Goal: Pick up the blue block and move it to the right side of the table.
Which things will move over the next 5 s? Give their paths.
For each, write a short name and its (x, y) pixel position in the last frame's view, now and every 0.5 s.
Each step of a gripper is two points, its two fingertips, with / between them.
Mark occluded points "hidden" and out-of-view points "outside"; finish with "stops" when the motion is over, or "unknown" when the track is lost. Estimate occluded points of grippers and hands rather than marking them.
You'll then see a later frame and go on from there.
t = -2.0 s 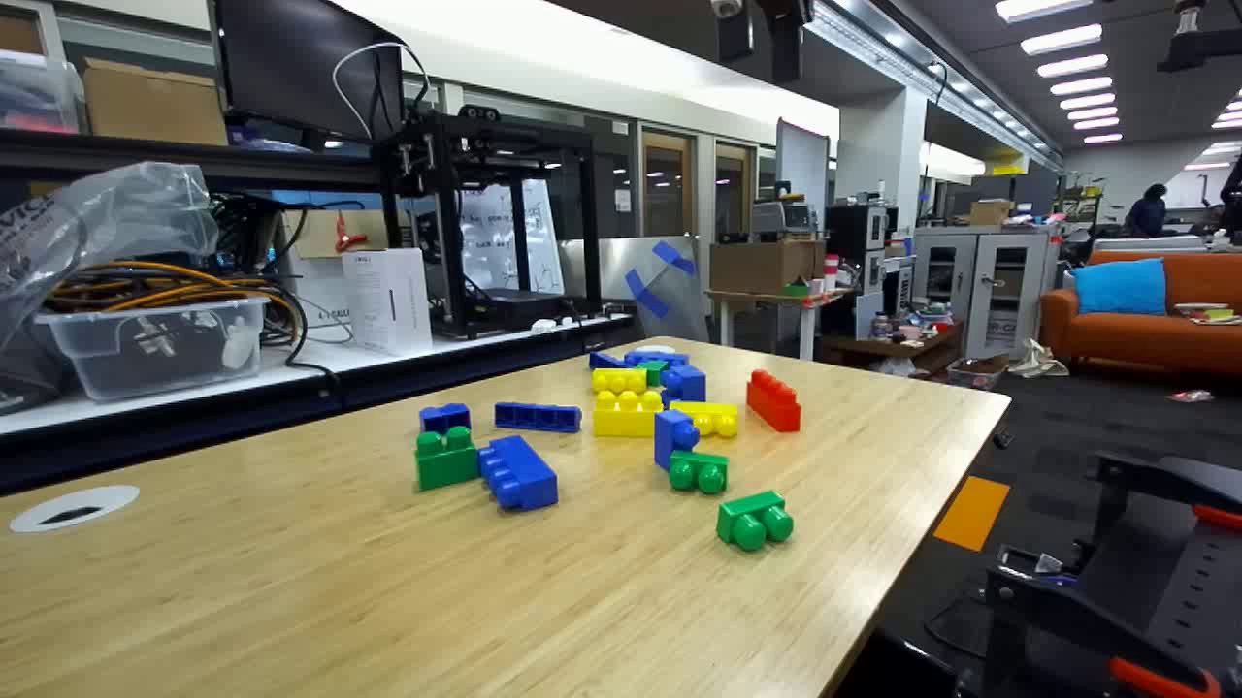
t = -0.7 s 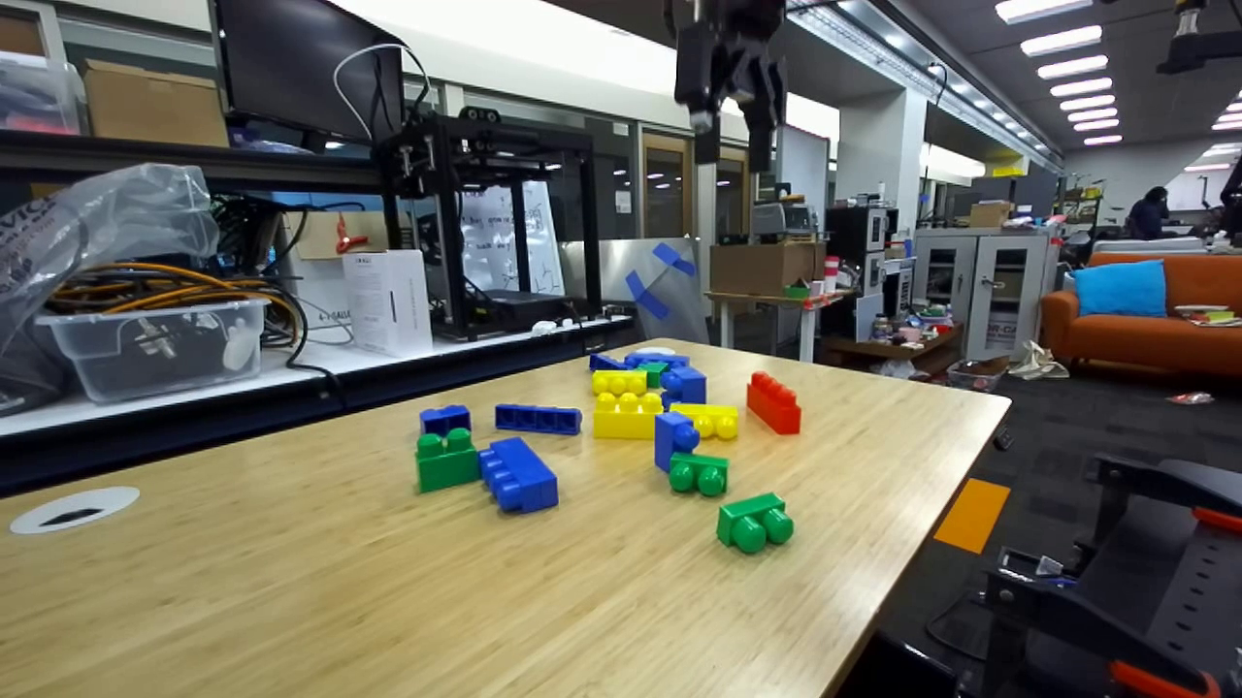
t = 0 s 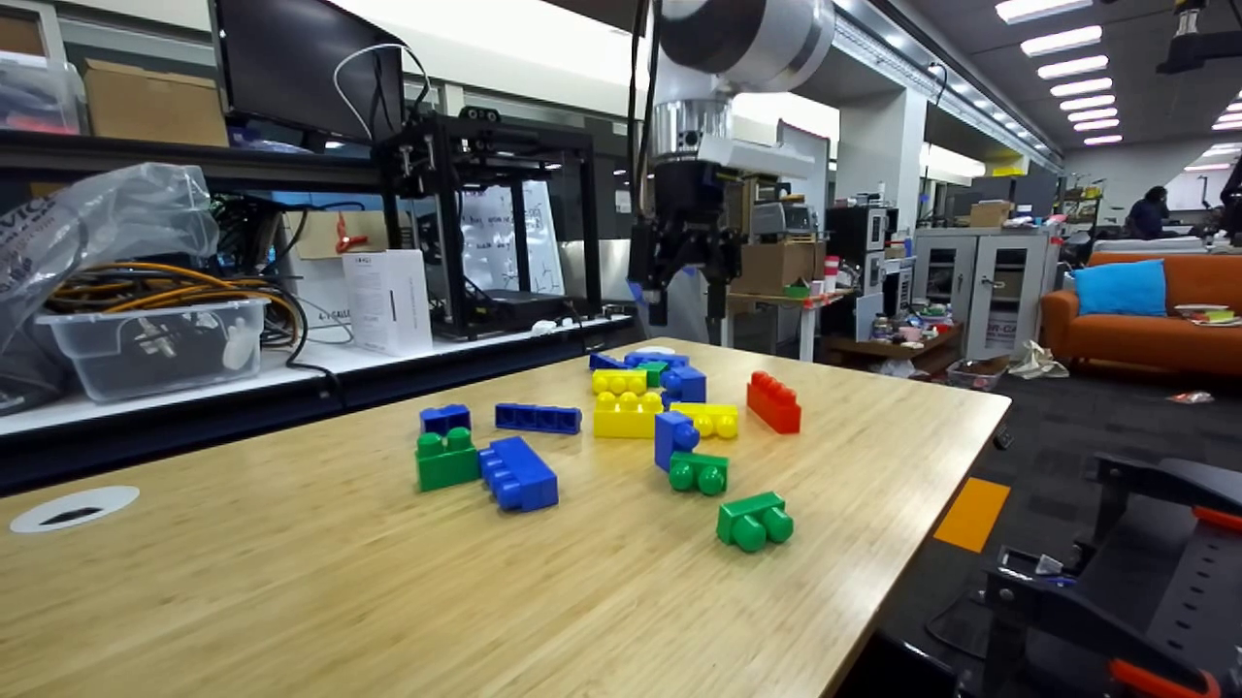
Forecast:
small blue toy block: (675, 440) (675, 440) (675, 440) (675, 440) (675, 440) (675, 440) (675, 440) (687, 421) (706, 388) (726, 356) (786, 314)
gripper: (711, 315)/(660, 323) (701, 346)/(648, 358) (701, 347)/(648, 358) (697, 352)/(641, 362) (711, 391)/(654, 405) (702, 405)/(647, 419) (700, 424)/(646, 439) (683, 437)/(656, 446) (686, 434)/(665, 440) (717, 361)/(696, 366) (795, 313)/(776, 314)

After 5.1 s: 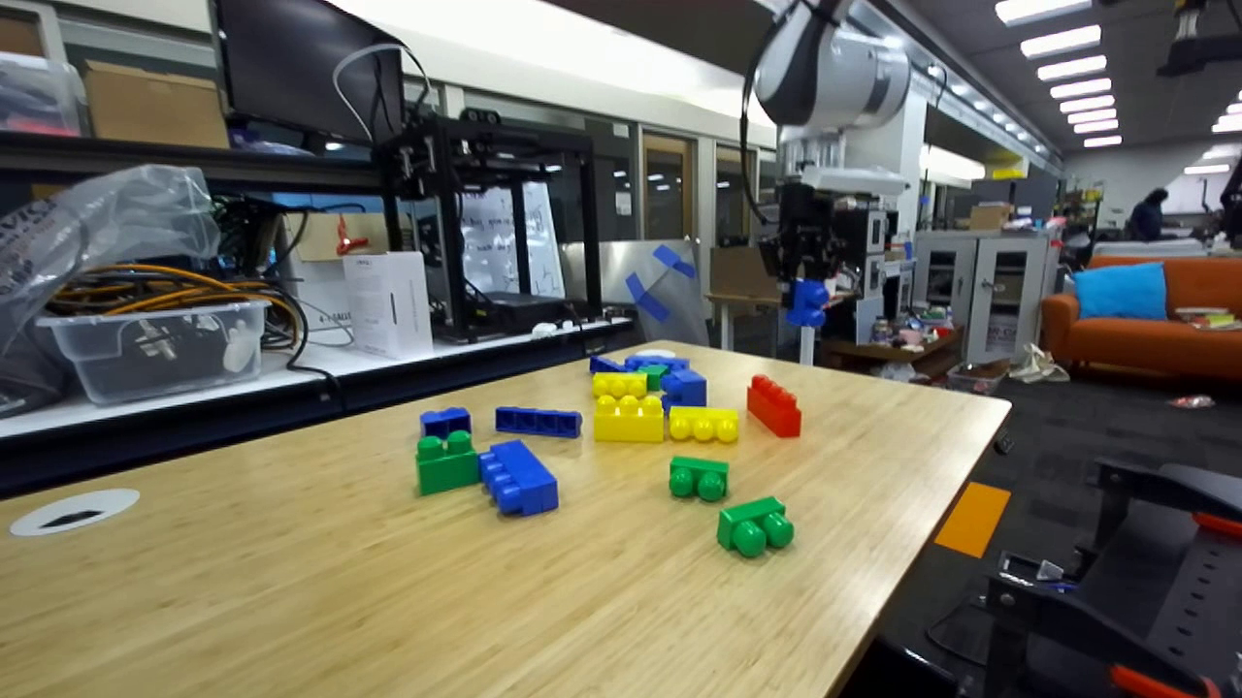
small blue toy block: (805, 302) (773, 269) (750, 265) (731, 277) (728, 280) (728, 282) (728, 283) (730, 310) (733, 341) (735, 352) (737, 360)
gripper: (806, 302)/(787, 302) (784, 267)/(767, 266) (739, 280)/(723, 279) (730, 288)/(715, 288) (729, 287)/(714, 286) (729, 287)/(714, 286) (729, 287)/(714, 287) (728, 311)/(713, 311) (732, 345)/(718, 348) (742, 355)/(728, 359) (742, 359)/(728, 363)

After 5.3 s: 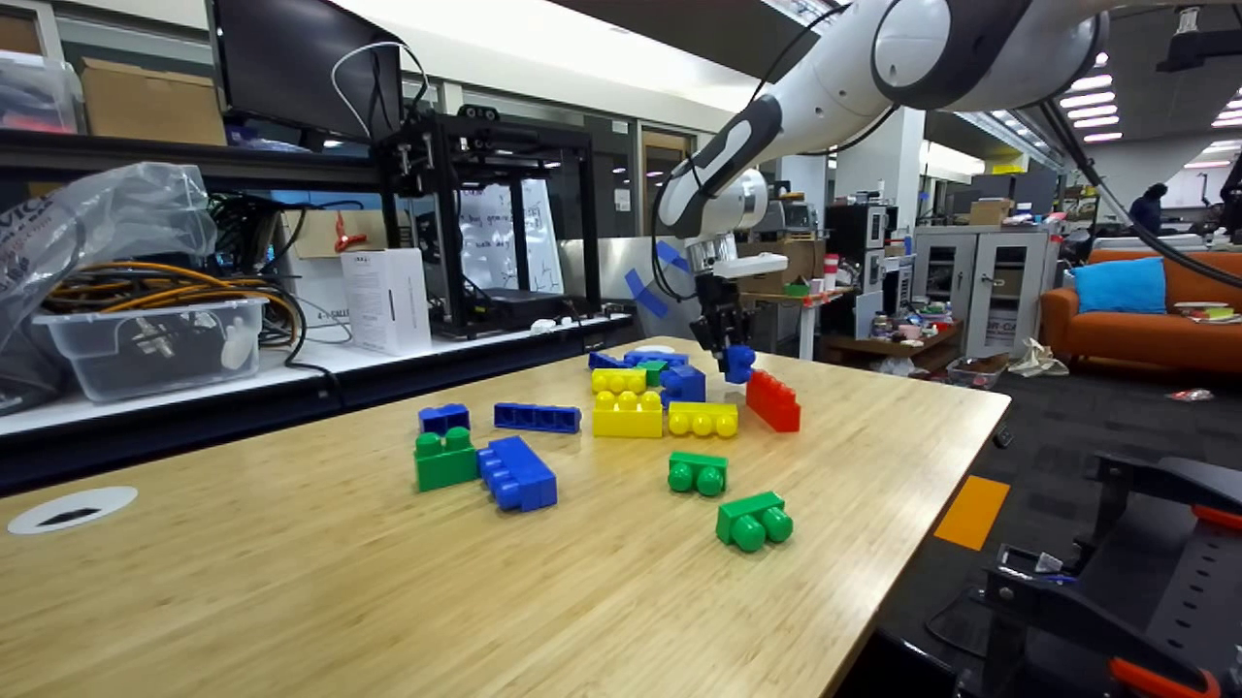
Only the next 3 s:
gripper: (739, 366)/(726, 370) (733, 369)/(718, 373) (731, 345)/(699, 354) (715, 287)/(679, 295) (720, 288)/(683, 296) (741, 295)/(704, 304) (774, 314)/(735, 324)

